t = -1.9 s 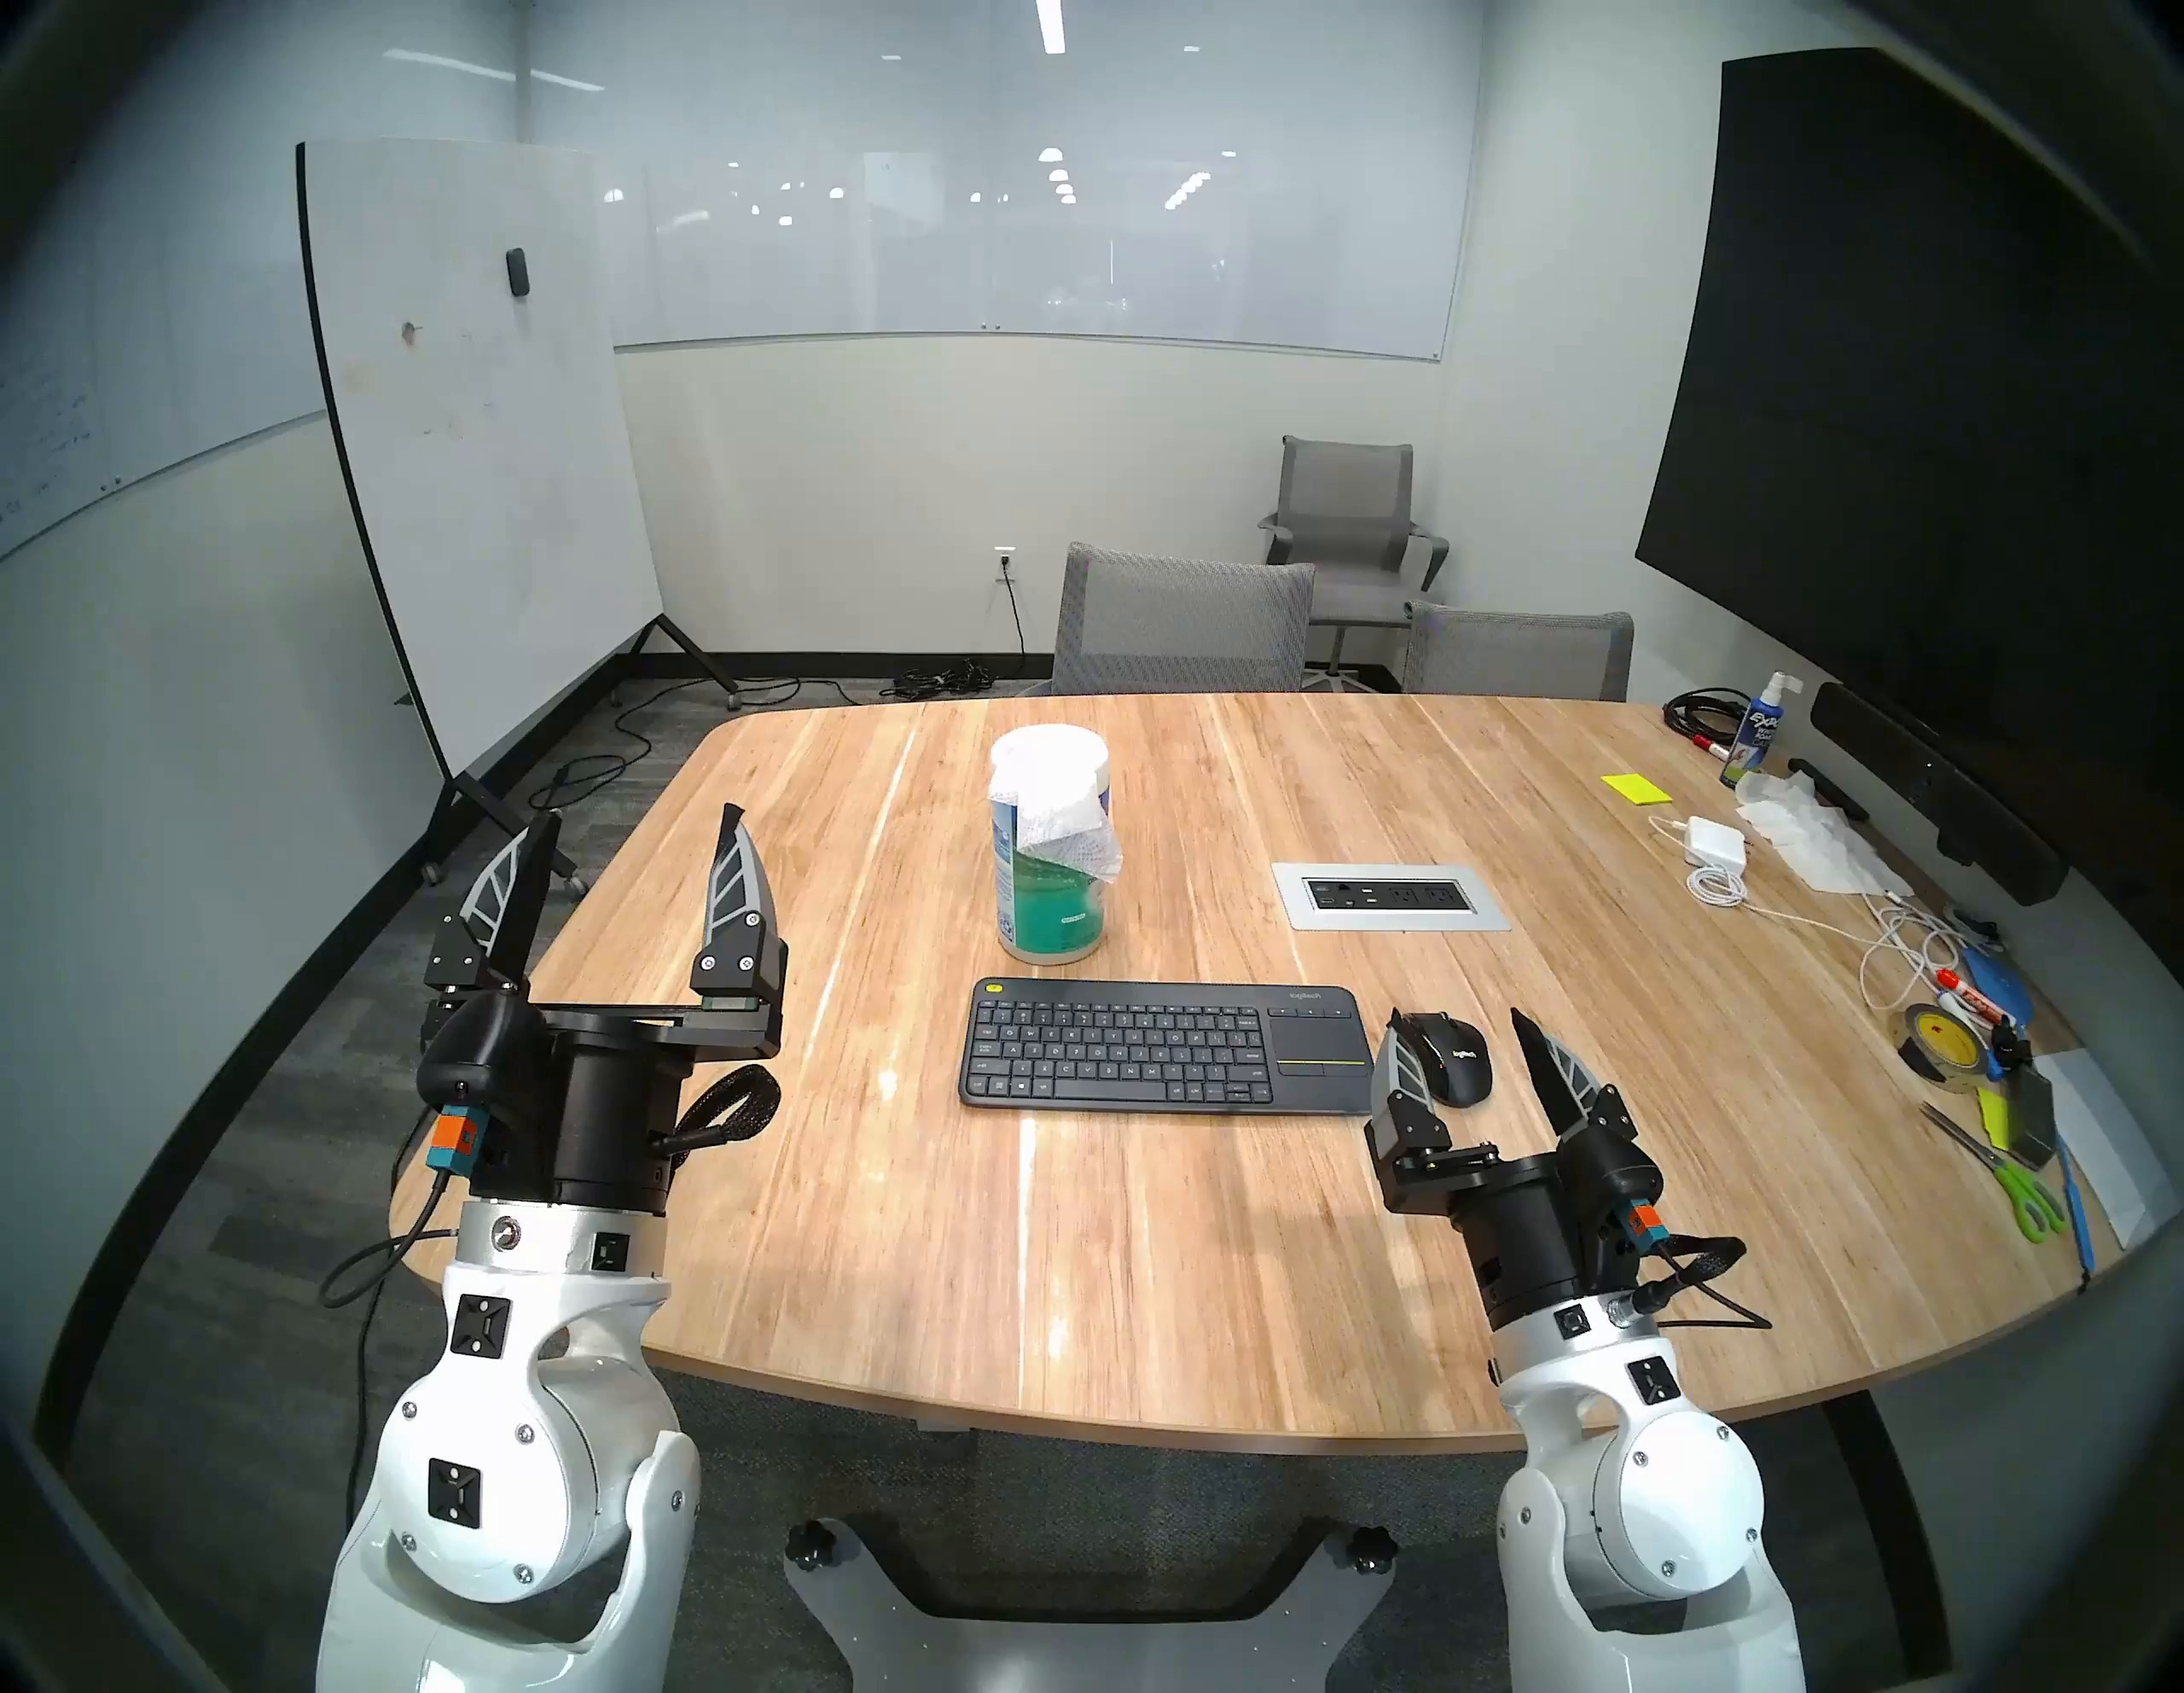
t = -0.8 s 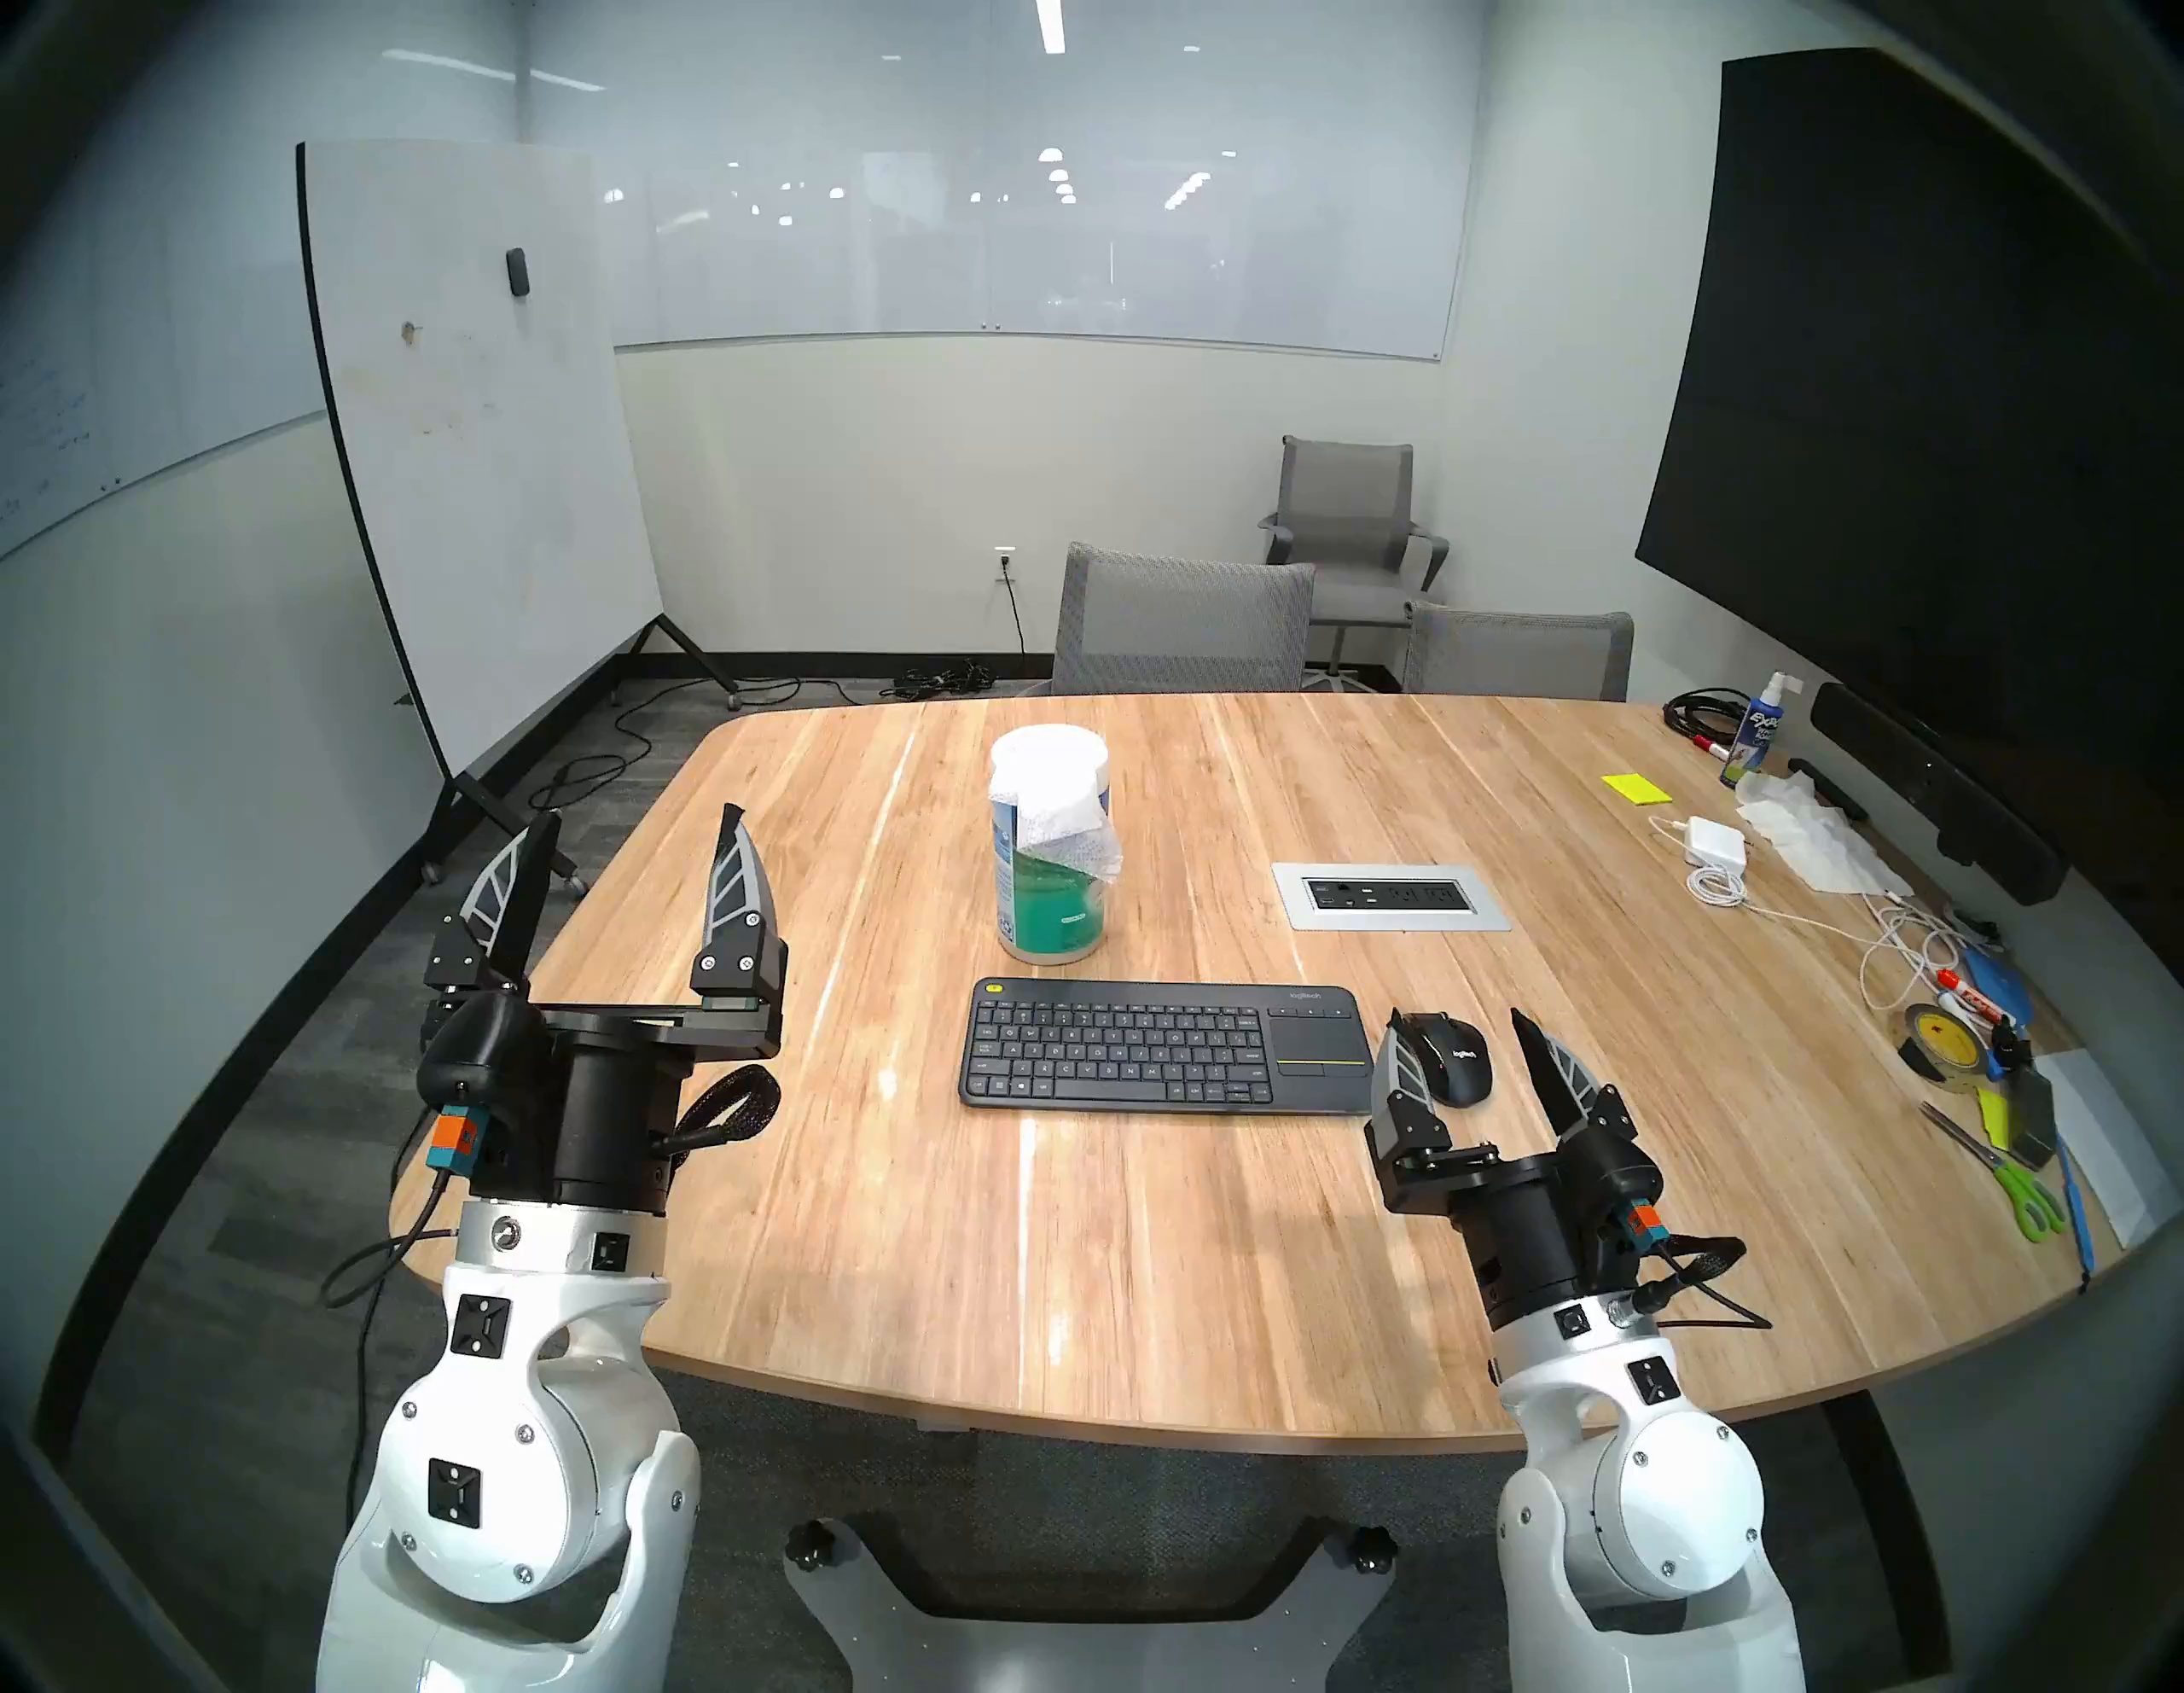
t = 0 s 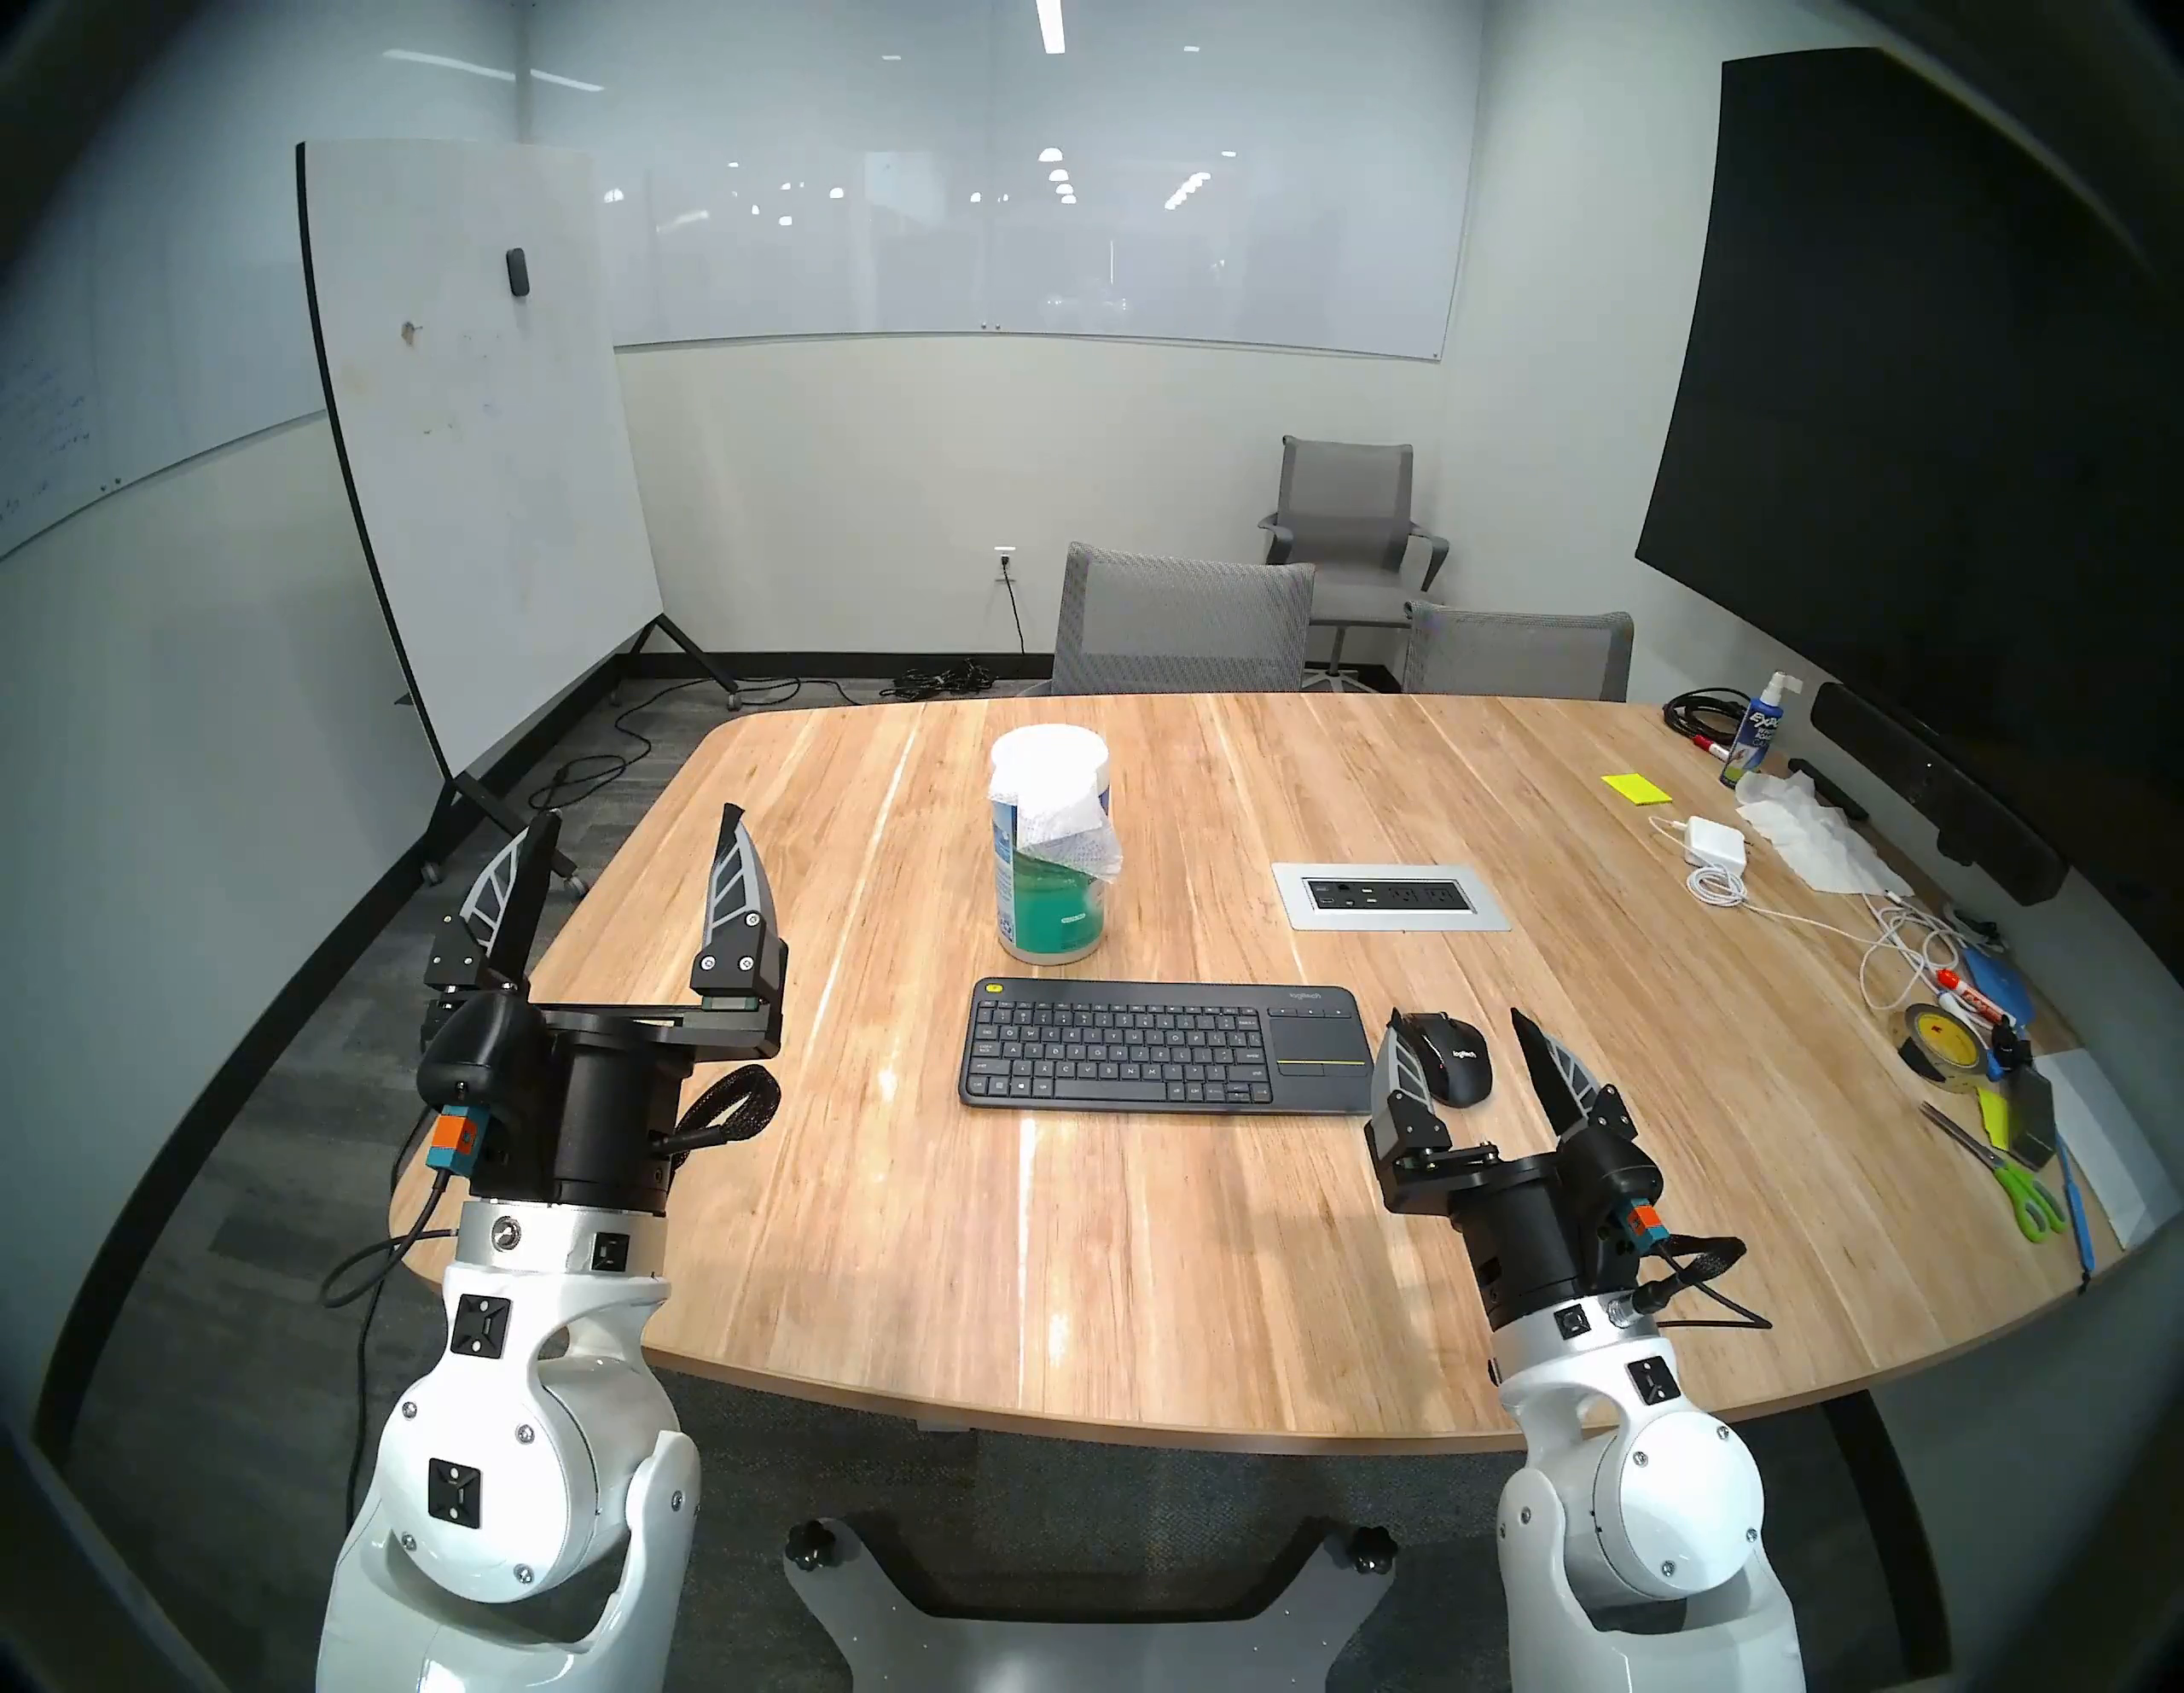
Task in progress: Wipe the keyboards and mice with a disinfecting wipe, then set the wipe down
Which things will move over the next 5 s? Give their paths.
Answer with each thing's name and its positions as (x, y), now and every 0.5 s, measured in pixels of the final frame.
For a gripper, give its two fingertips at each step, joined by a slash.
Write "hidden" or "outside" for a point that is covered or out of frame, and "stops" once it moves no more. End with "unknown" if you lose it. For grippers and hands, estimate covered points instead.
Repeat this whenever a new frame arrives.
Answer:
robot's left gripper: (561, 808)/(725, 803) (561, 808)/(725, 804) (560, 811)/(725, 806) (537, 820)/(694, 812) (516, 838)/(663, 842) (508, 838)/(645, 845) (510, 836)/(637, 848) (525, 839)/(639, 852) (545, 824)/(645, 839) (619, 804)/(703, 826) (670, 776)/(750, 793)
robot's right gripper: (1508, 1020)/(1392, 1020) (1508, 1020)/(1392, 1020) (1508, 1020)/(1392, 1020) (1508, 1020)/(1392, 1020) (1508, 1020)/(1392, 1020) (1474, 1019)/(1357, 1021) (1417, 994)/(1300, 1000) (1370, 974)/(1256, 984) (1353, 932)/(1241, 944) (1354, 898)/(1243, 911) (1372, 903)/(1264, 917)

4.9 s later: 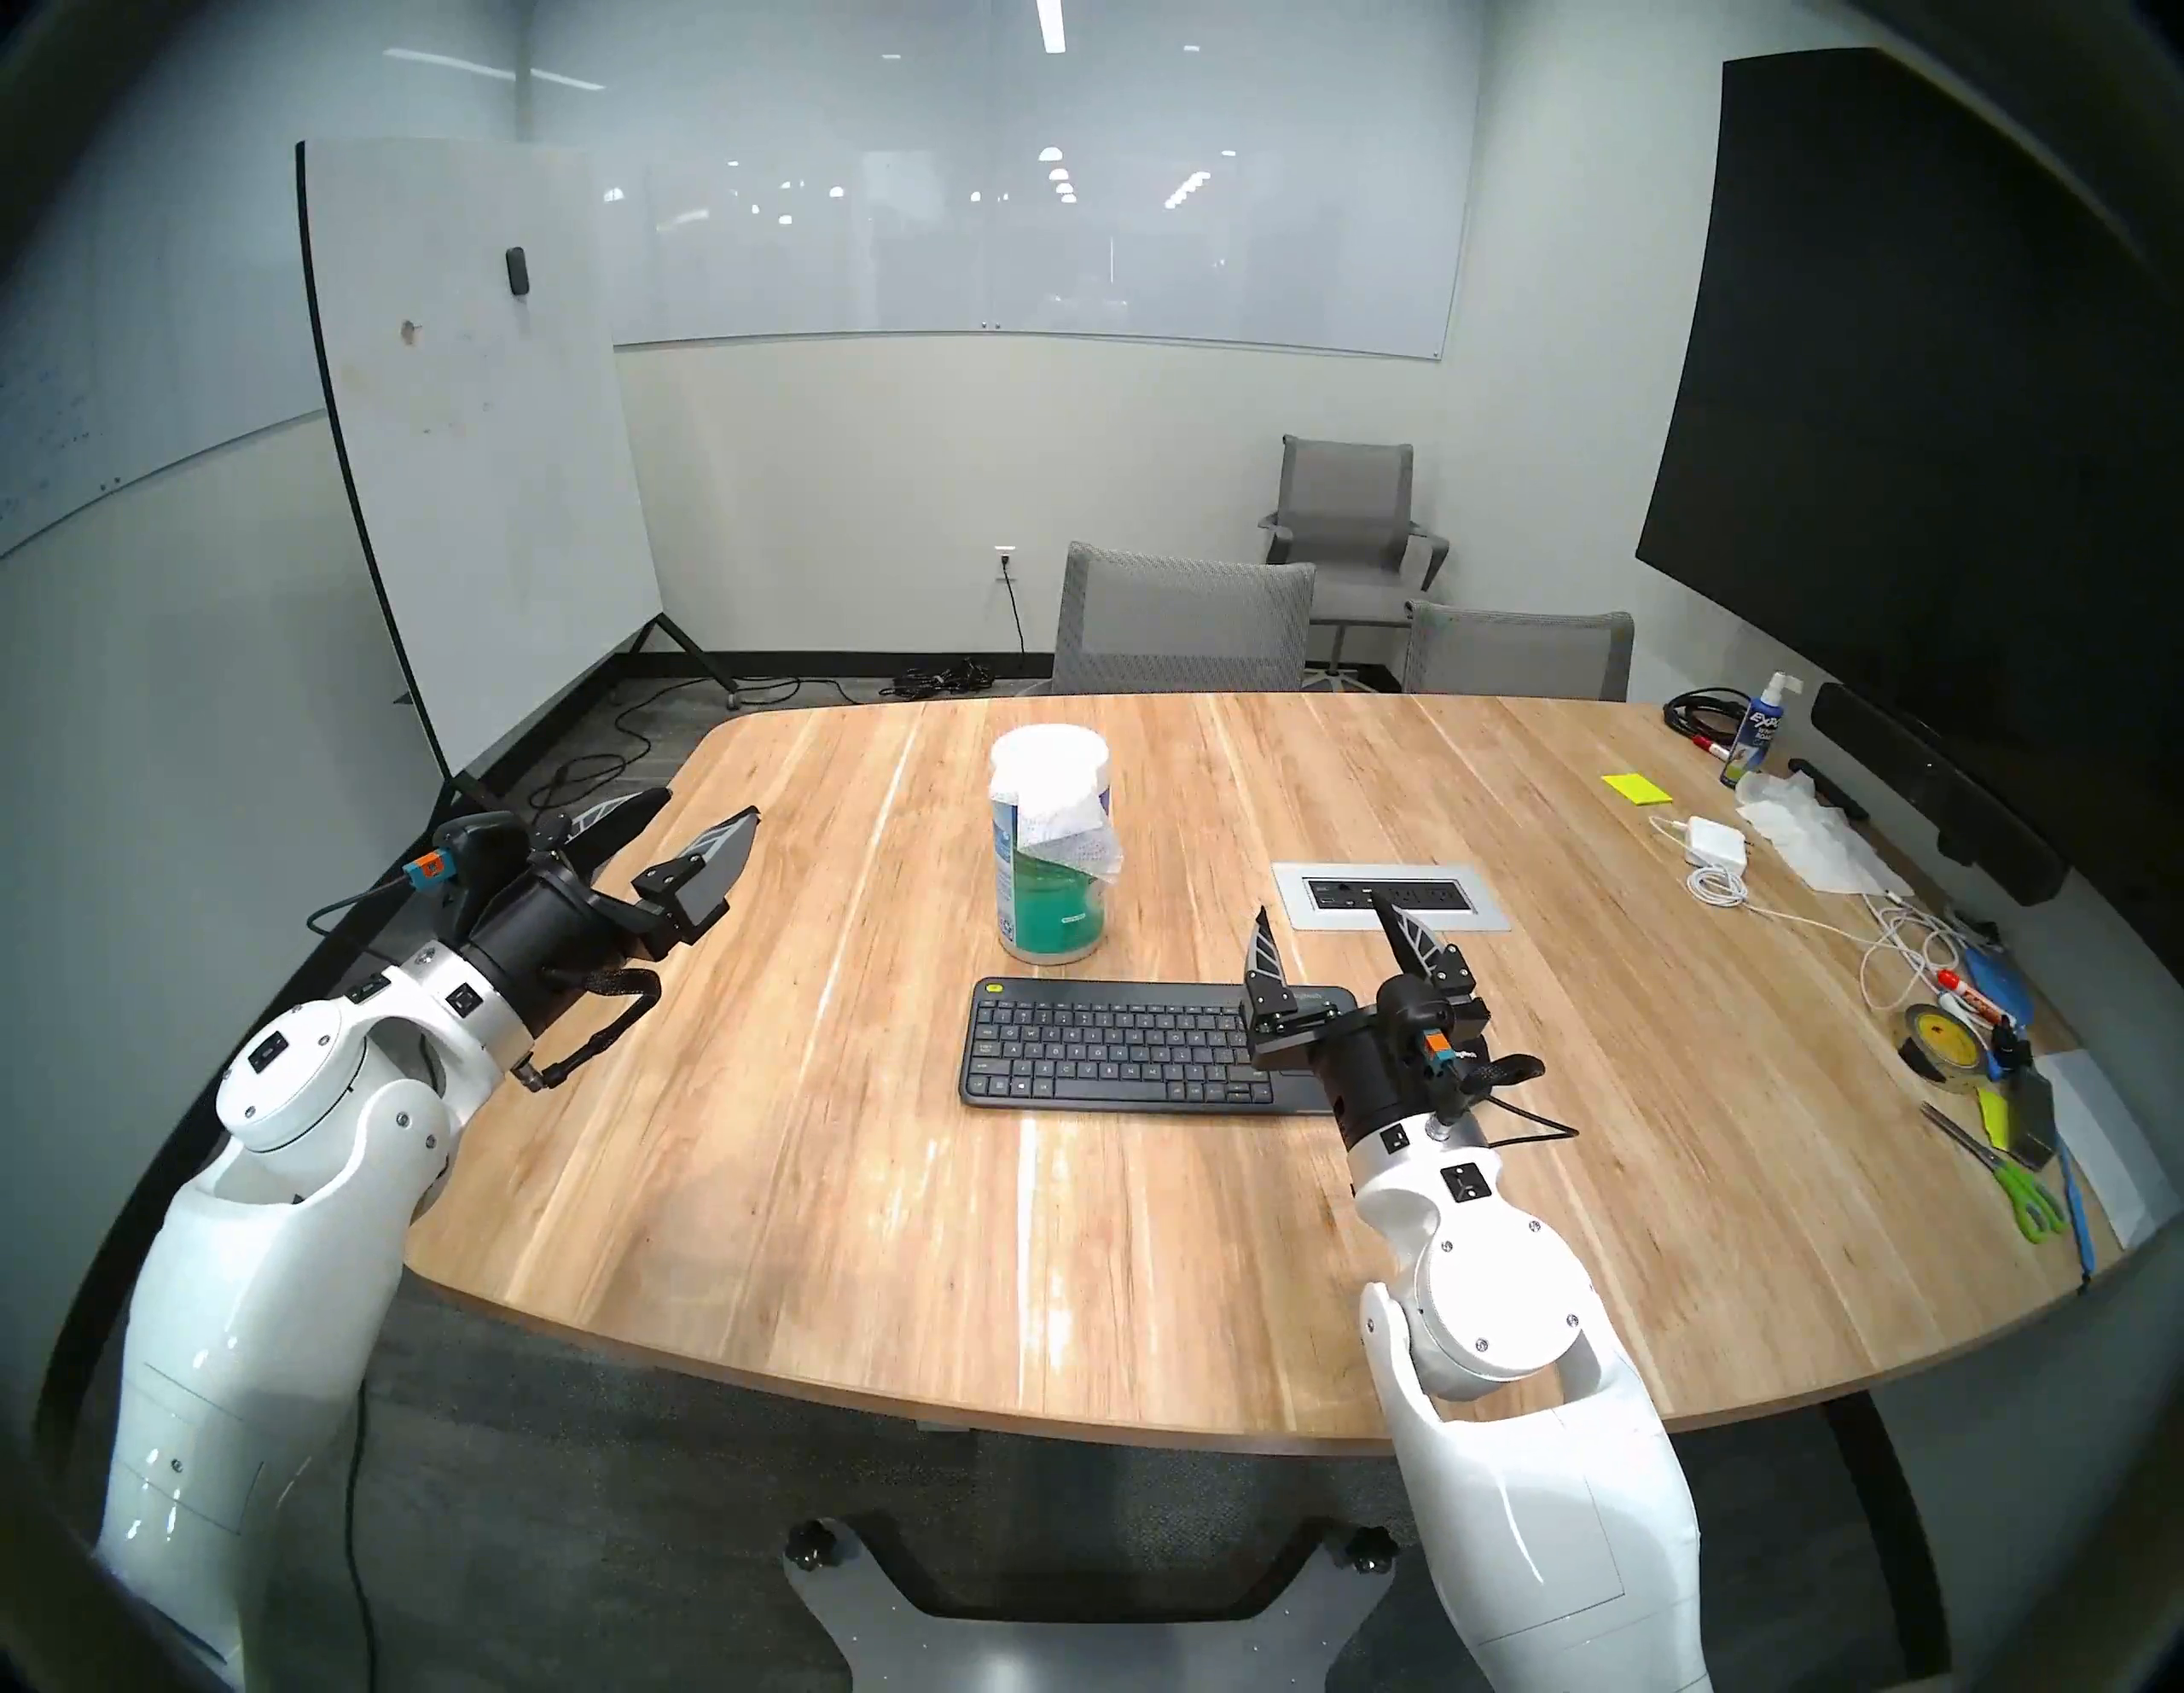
robot's left gripper: (671, 786)/(751, 804) (697, 752)/(777, 767) (737, 704)/(818, 721) (774, 702)/(852, 717) (849, 705)/(851, 706) (907, 718)/(909, 719) (924, 701)/(926, 702) stops
robot's right gripper: (1371, 902)/(1262, 916) (1371, 910)/(1264, 927) (1351, 929)/(1246, 949) (1351, 946)/(1246, 969) (1367, 944)/(1263, 967) (1367, 947)/(1264, 970) (1390, 951)/(1288, 973) (1431, 960)/(1332, 986) stops

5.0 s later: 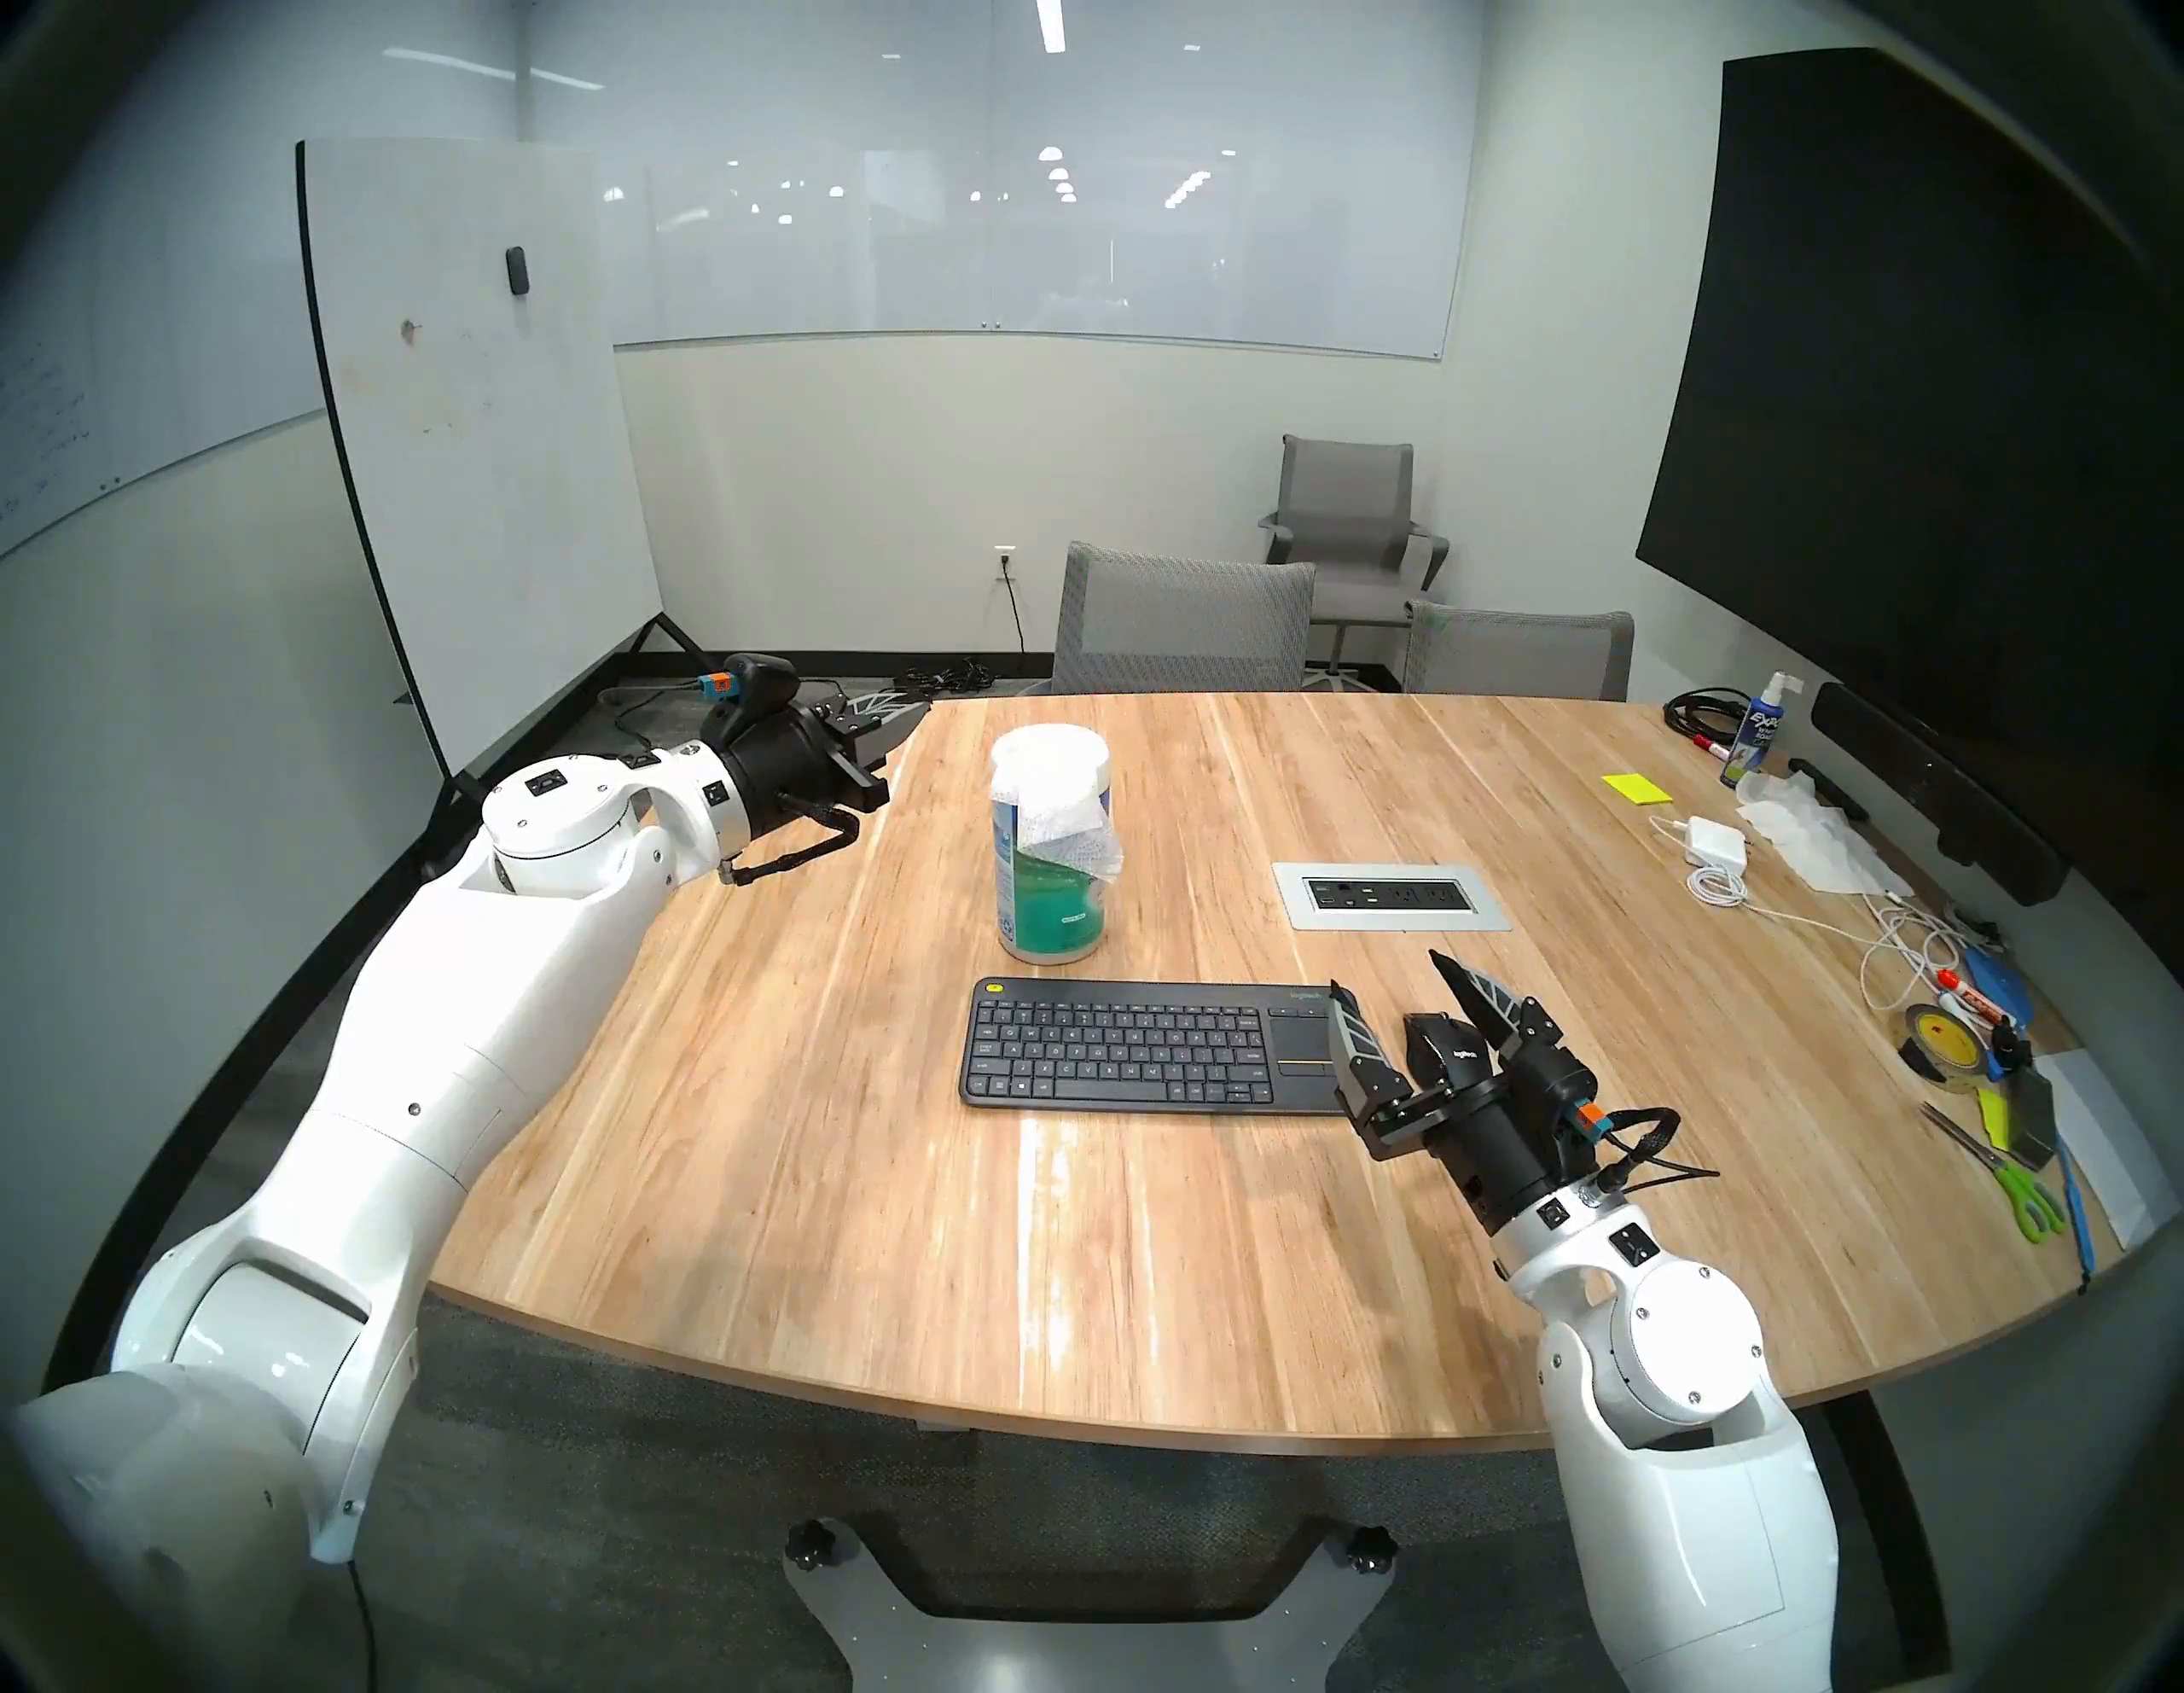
robot's left gripper: (926, 692)/(928, 694) (911, 697)/(913, 698) (901, 700)/(904, 701) (913, 718)/(915, 718) (928, 702)/(930, 702) (961, 695)/(963, 695) (990, 686)/(992, 687) (1025, 691)/(1027, 692) (1034, 711)/(1036, 712) (1040, 711)/(1042, 712) (1043, 729)/(1045, 730)
robot's right gripper: (1430, 960)/(1333, 990) (1399, 964)/(1303, 998) (1363, 955)/(1266, 994) (1336, 950)/(1238, 990) (1323, 949)/(1225, 989) (1311, 956)/(1213, 995) (1303, 960)/(1207, 998) (1302, 961)/(1204, 998) (1307, 957)/(1211, 992) stops

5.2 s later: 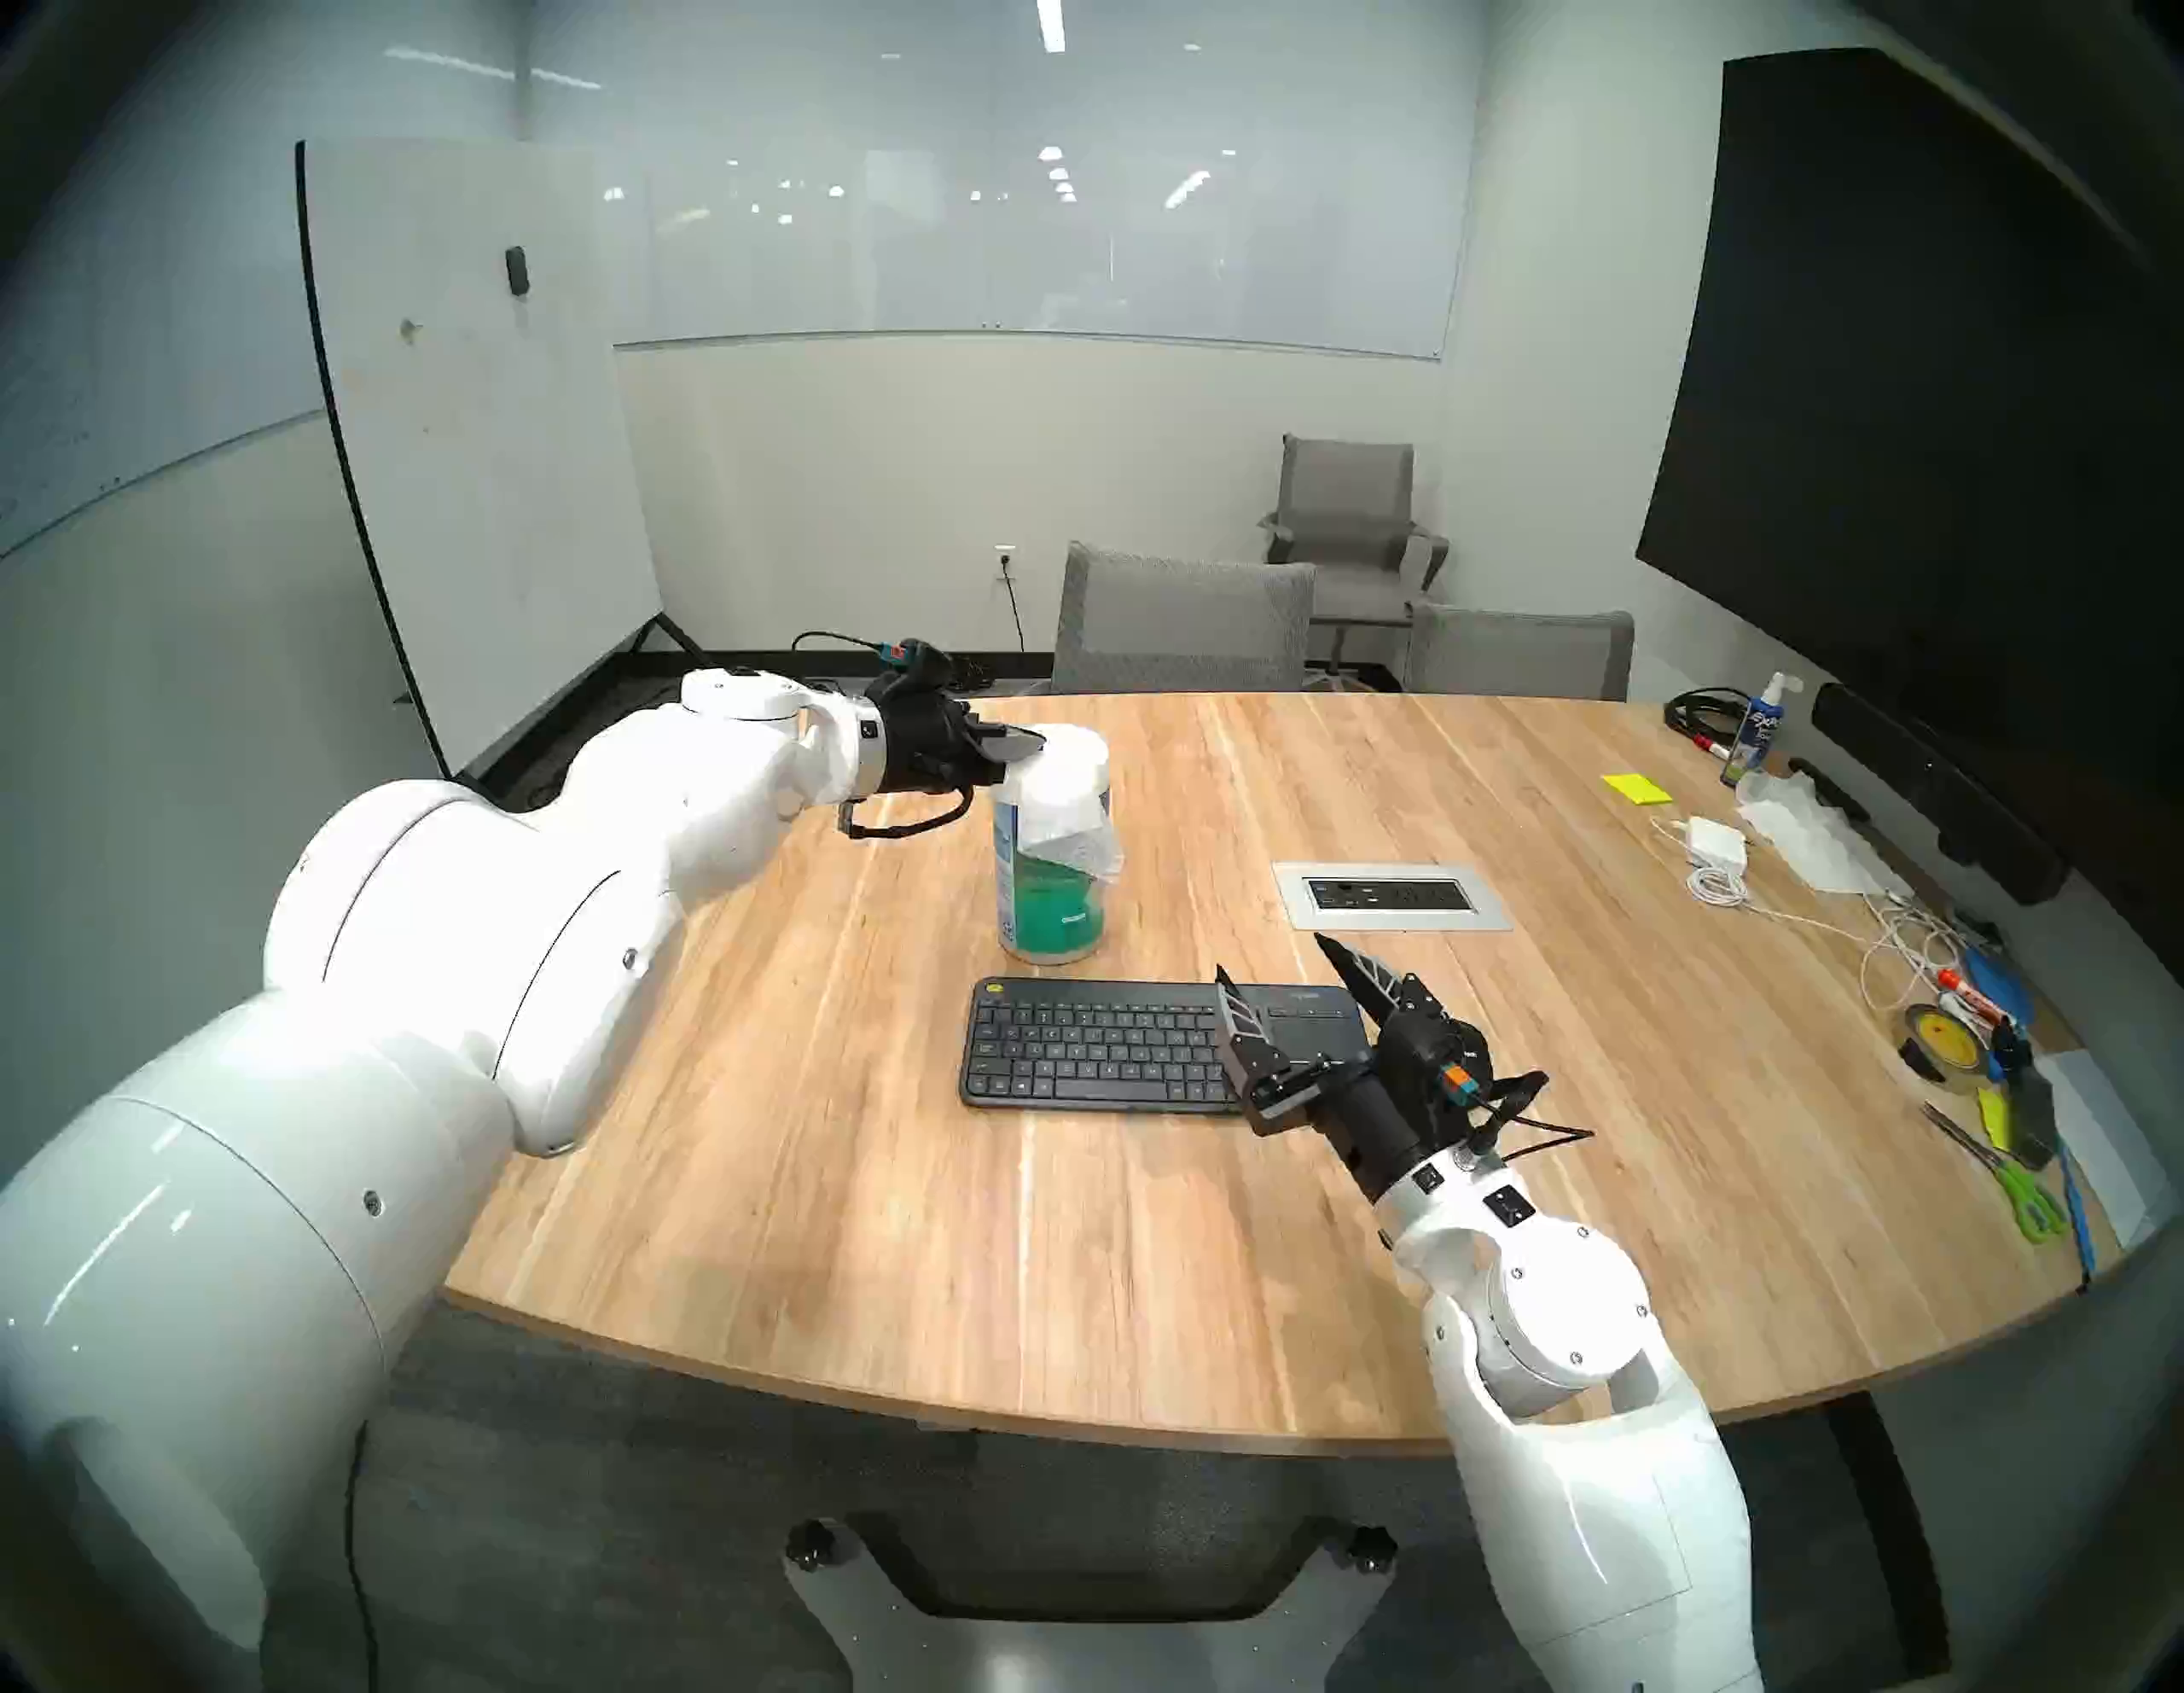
robot's right gripper: (1317, 942)/(1220, 974) (1320, 936)/(1224, 966) (1319, 935)/(1223, 964) (1319, 935)/(1222, 965) (1313, 937)/(1218, 966) (1251, 946)/(1156, 992) (1184, 939)/(1088, 988) (1140, 916)/(1045, 962) (1108, 888)/(1014, 932) (1088, 874)/(994, 914) (1073, 869)/(981, 906)

